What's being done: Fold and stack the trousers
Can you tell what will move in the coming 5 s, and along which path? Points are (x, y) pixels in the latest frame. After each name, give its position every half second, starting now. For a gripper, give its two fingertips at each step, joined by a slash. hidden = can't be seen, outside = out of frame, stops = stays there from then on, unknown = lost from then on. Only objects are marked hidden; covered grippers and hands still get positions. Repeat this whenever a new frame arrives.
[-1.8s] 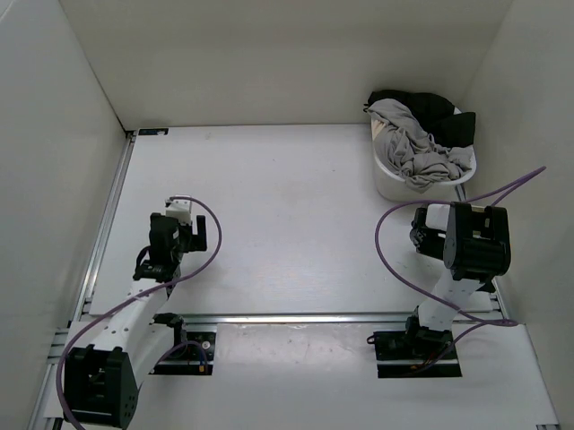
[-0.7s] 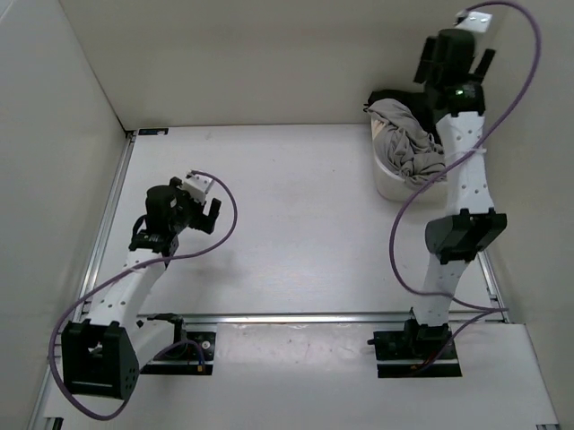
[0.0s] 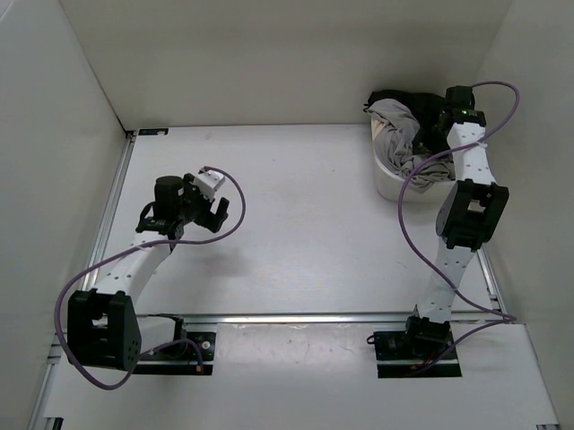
gray trousers: (416, 150) (395, 140) (338, 161) (258, 214) (260, 220) (264, 223) (266, 231) (265, 232) (262, 223) (255, 205) (250, 193)
robot's left gripper: (205, 198)/(227, 214) (202, 196)/(221, 210) (159, 169)/(174, 172) (134, 160)/(167, 167) (196, 238)/(216, 253) (222, 256)/(222, 256) (207, 147)/(209, 149) (209, 209)/(229, 222) (231, 231)/(231, 232) (235, 147)/(252, 162) (187, 187)/(210, 200)
robot's right gripper: (414, 147)/(428, 155) (420, 139)/(420, 139) (268, 56)/(268, 56) (246, 142)/(271, 137) (288, 156)/(312, 153) (280, 213)/(297, 208) (280, 243)/(296, 228) (287, 174)/(311, 168) (301, 216)/(301, 216) (266, 222)/(288, 207) (288, 168)/(310, 169)

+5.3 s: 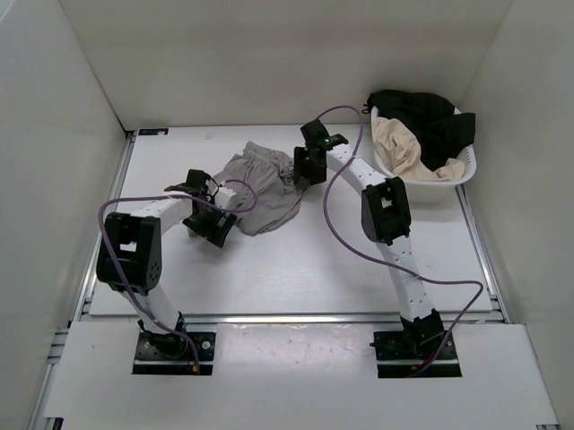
gray trousers: (250, 193) (255, 189) (251, 193) (260, 189) (281, 179) (282, 181) (270, 198) (252, 224) (257, 231) (260, 232) (269, 216)
robot's left gripper: (201, 232)/(221, 245) (193, 214)/(193, 214) (124, 138)/(124, 138) (116, 146)/(131, 152) (155, 171)/(178, 180) (180, 183)/(186, 185) (109, 208)/(110, 208) (111, 219)/(113, 220) (106, 188)/(130, 196) (149, 177)/(170, 180) (150, 180)/(150, 180)
robot's right gripper: (296, 183)/(309, 184) (310, 178)/(310, 178) (343, 167)/(343, 167) (372, 106)/(372, 106) (348, 132)/(348, 132) (341, 137)/(341, 137) (388, 127)/(388, 127) (393, 185)/(393, 185) (399, 254)/(399, 254) (398, 258)/(398, 258) (400, 226)/(400, 226)

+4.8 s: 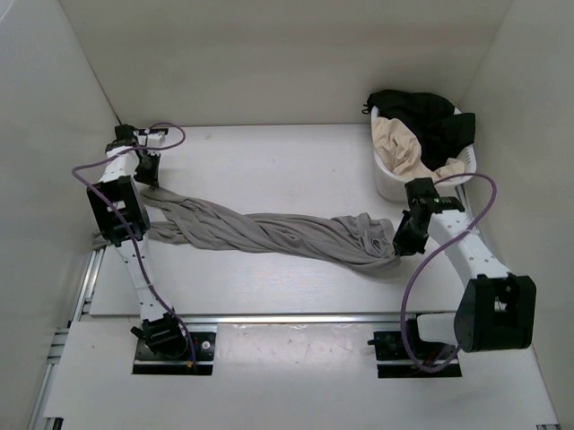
gray trousers: (260, 233) (291, 178) (292, 223) (292, 230) (289, 234) (289, 249) (288, 249) (272, 247) (272, 247) (270, 245) (267, 246)
robot's left gripper: (156, 186)/(156, 186) (107, 141)/(107, 141) (102, 225)/(102, 225) (101, 227)/(101, 227) (105, 226)/(105, 226) (86, 265)/(112, 264) (101, 248)/(122, 249) (109, 224)/(111, 224) (127, 193)/(151, 199) (169, 201)/(170, 201) (132, 197)/(132, 197)
robot's right gripper: (398, 253)/(398, 253) (459, 183)/(459, 183) (438, 242)/(438, 242) (430, 253)/(430, 253) (440, 250)/(440, 250) (431, 275)/(445, 291) (411, 257)/(427, 267) (396, 276)/(411, 283) (403, 233)/(423, 243) (406, 233)/(413, 236) (407, 248)/(413, 252)

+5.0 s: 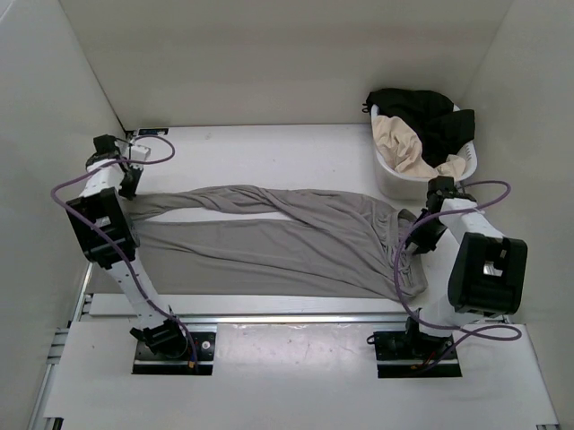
gray trousers: (266, 246) (266, 246) (262, 243) (256, 248) (255, 248) (255, 248) (256, 239) (257, 229) (245, 243) stops
robot's left gripper: (132, 197)/(132, 197) (132, 190)/(132, 190) (108, 148)/(108, 148) (118, 231)/(131, 235) (99, 182)/(120, 187) (127, 191)/(144, 194) (138, 193)/(138, 193) (111, 153)/(111, 153) (125, 240)/(144, 246) (113, 158)/(135, 164) (133, 175)/(154, 178)
robot's right gripper: (407, 248)/(413, 252) (397, 212)/(404, 217) (403, 207)/(403, 207) (405, 231)/(405, 231) (427, 235)/(427, 235) (426, 233)/(426, 233) (431, 217)/(431, 217) (446, 185)/(446, 185) (430, 235)/(430, 235) (426, 236)/(426, 236) (424, 226)/(424, 226)

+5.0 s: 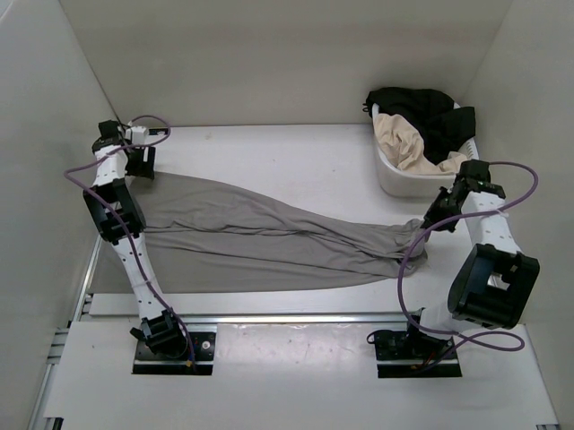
gray trousers: (245, 243) (247, 239) (255, 228) (255, 237) (253, 234) (260, 250) (263, 257) (257, 258) (259, 258) (279, 259) (299, 256)
robot's left gripper: (132, 175)/(154, 178) (151, 181)/(151, 181) (114, 154)/(114, 154) (104, 233)/(104, 233) (89, 191)/(89, 191) (102, 286)/(102, 286) (74, 263)/(74, 263) (81, 270)/(84, 270) (75, 271)/(88, 271) (92, 262)/(108, 262) (144, 241)/(160, 243)
robot's right gripper: (424, 227)/(424, 227) (428, 213)/(428, 213) (442, 186)/(442, 186) (427, 237)/(427, 237) (438, 186)/(438, 186) (425, 263)/(425, 263) (444, 239)/(444, 239) (429, 252)/(437, 270) (407, 248)/(421, 265) (443, 258)/(443, 259) (461, 232)/(462, 232)

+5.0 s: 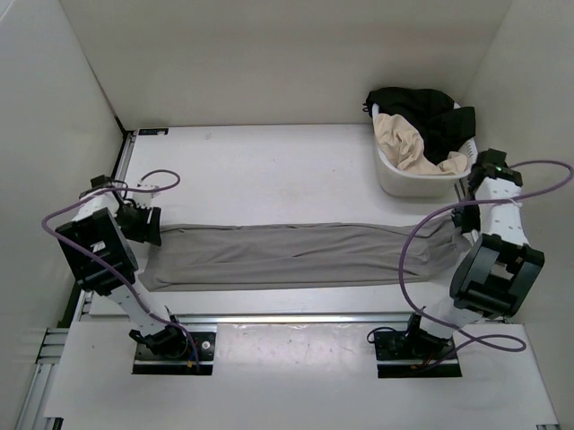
gray trousers: (300, 256) (273, 256) (268, 256) (264, 256) stops
robot's left gripper: (144, 241)/(160, 243) (140, 242)/(157, 244) (141, 242)/(159, 244) (142, 238)/(159, 240) (135, 191)/(156, 198) (268, 208)/(276, 222) (282, 231)/(292, 243) (281, 239)/(287, 246) (291, 234)/(291, 235) (265, 273)/(265, 273) (252, 265)/(262, 274)
robot's right gripper: (461, 231)/(462, 232) (374, 213)/(375, 213) (306, 225)/(307, 225) (266, 236)/(287, 231) (355, 245)/(377, 252) (367, 255)/(380, 261) (368, 257)/(380, 263) (370, 258)/(385, 265) (370, 261)/(384, 269) (369, 262)/(384, 269) (368, 255)/(381, 261)

